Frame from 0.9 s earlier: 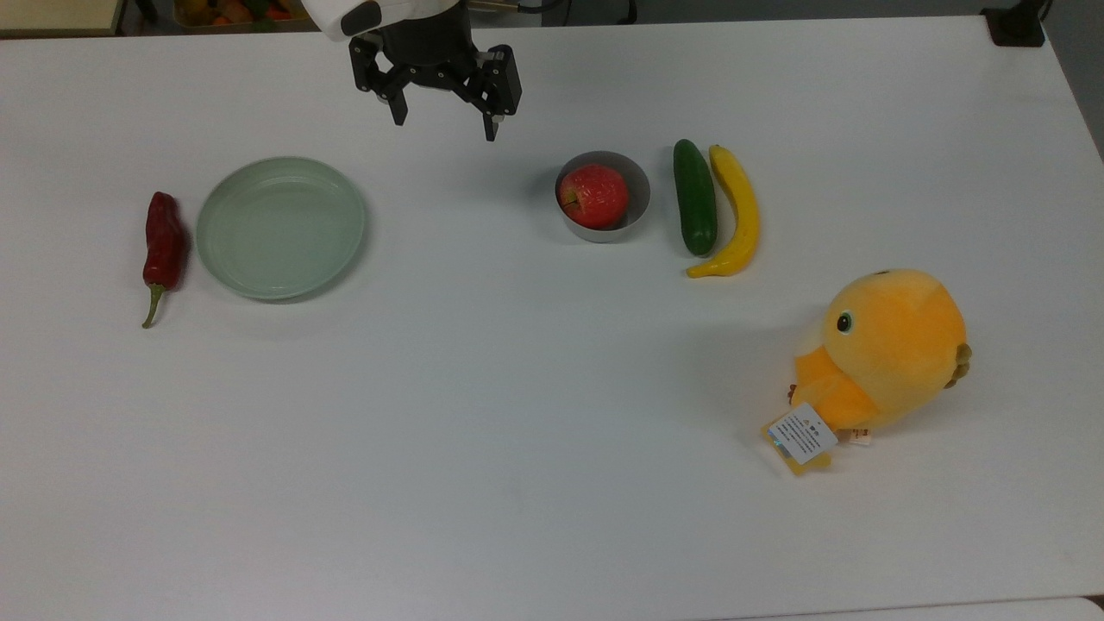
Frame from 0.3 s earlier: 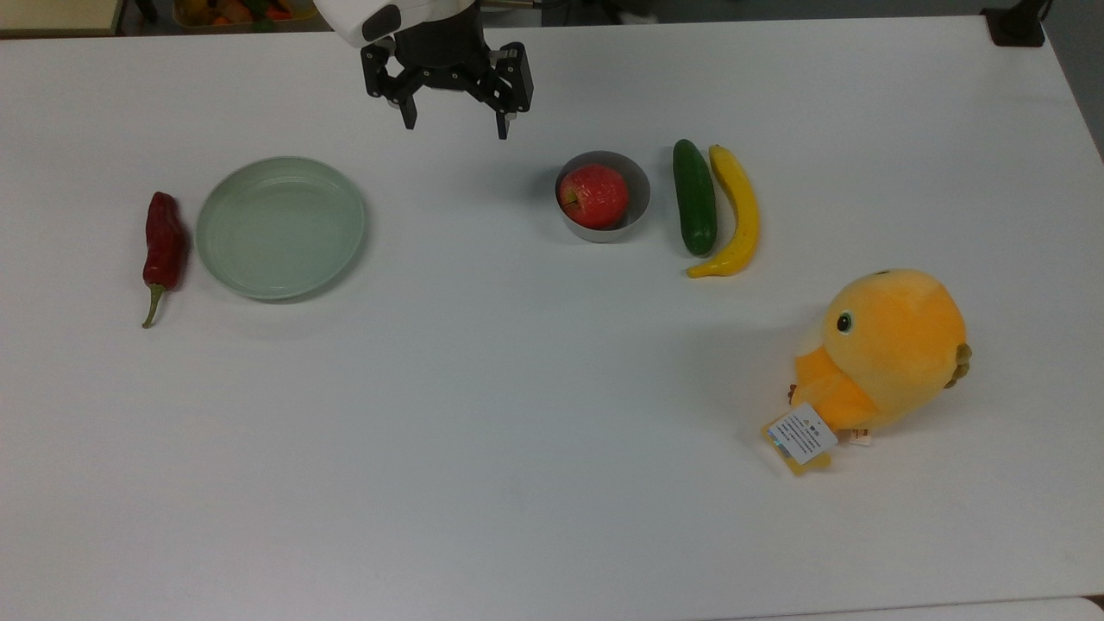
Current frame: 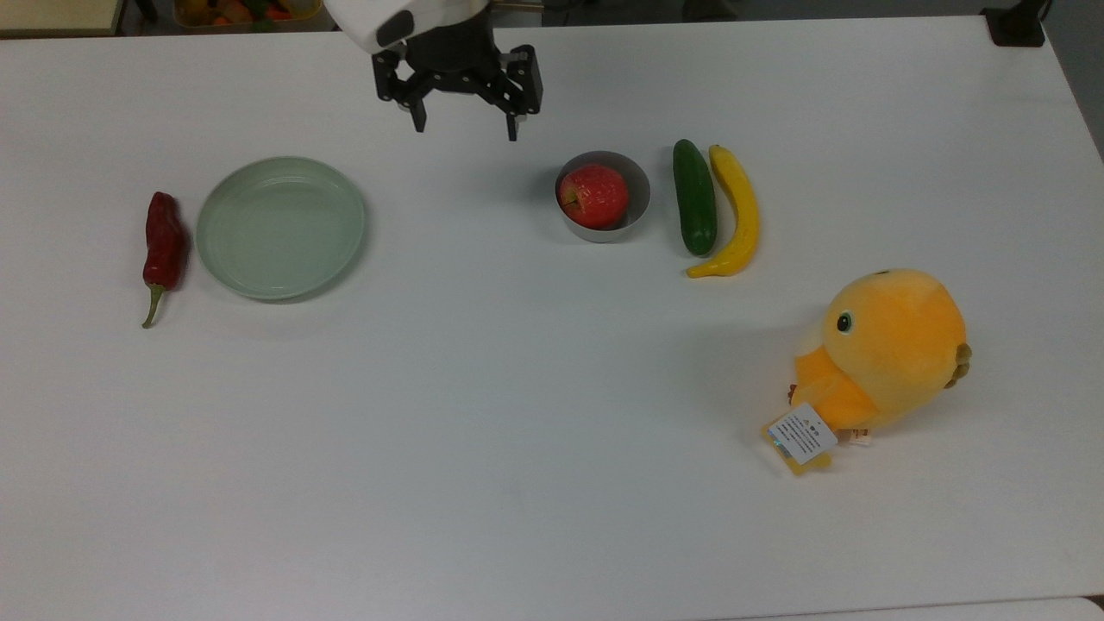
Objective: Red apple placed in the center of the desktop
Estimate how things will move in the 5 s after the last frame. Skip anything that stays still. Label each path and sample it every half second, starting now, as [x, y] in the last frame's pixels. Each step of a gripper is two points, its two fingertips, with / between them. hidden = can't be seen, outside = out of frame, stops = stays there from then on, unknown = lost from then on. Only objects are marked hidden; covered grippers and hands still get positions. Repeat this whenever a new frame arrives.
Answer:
red apple: [593, 197] [593, 197] [593, 197] [593, 197] [594, 197] [597, 192] [581, 163] [541, 172] [509, 231] [502, 275] [476, 292]
gripper: [425, 128]/[509, 136] [520, 163]/[600, 167] [574, 175]/[646, 168] [572, 188]/[639, 170] [568, 193]/[632, 176] [577, 194]/[622, 182] [566, 165]/[614, 153] [519, 155]/[572, 148] [473, 222]/[528, 221] [480, 269]/[533, 270] [460, 269]/[529, 270]

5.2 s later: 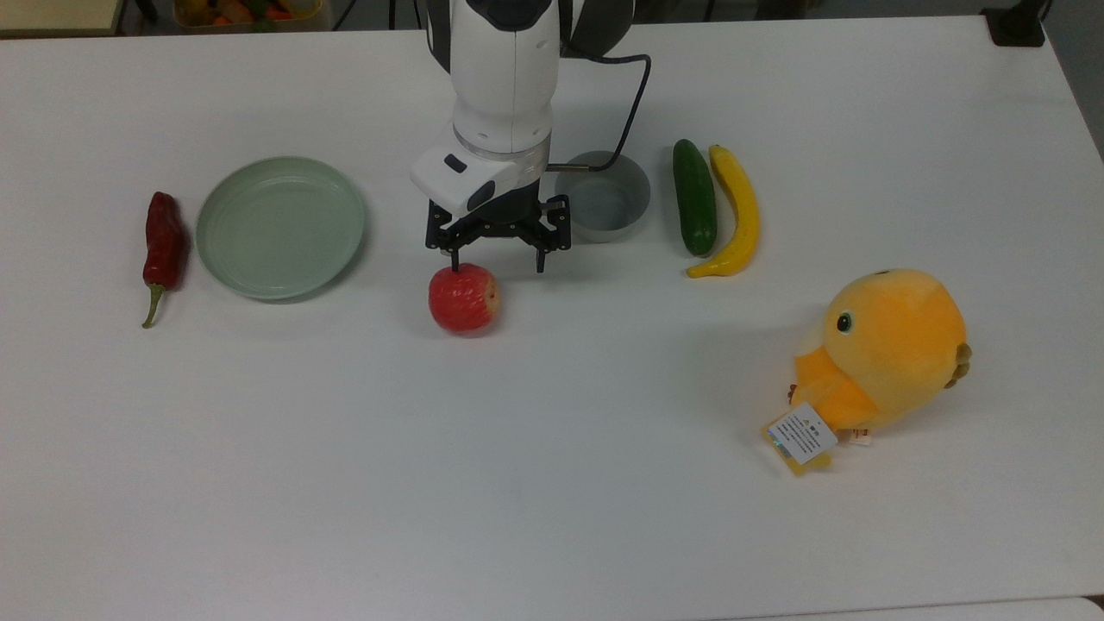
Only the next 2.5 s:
gripper: [456, 267]/[533, 269] [456, 269]/[533, 270] [456, 263]/[533, 265] [452, 198]/[533, 203] [473, 121]/[560, 125] [478, 114]/[566, 118]

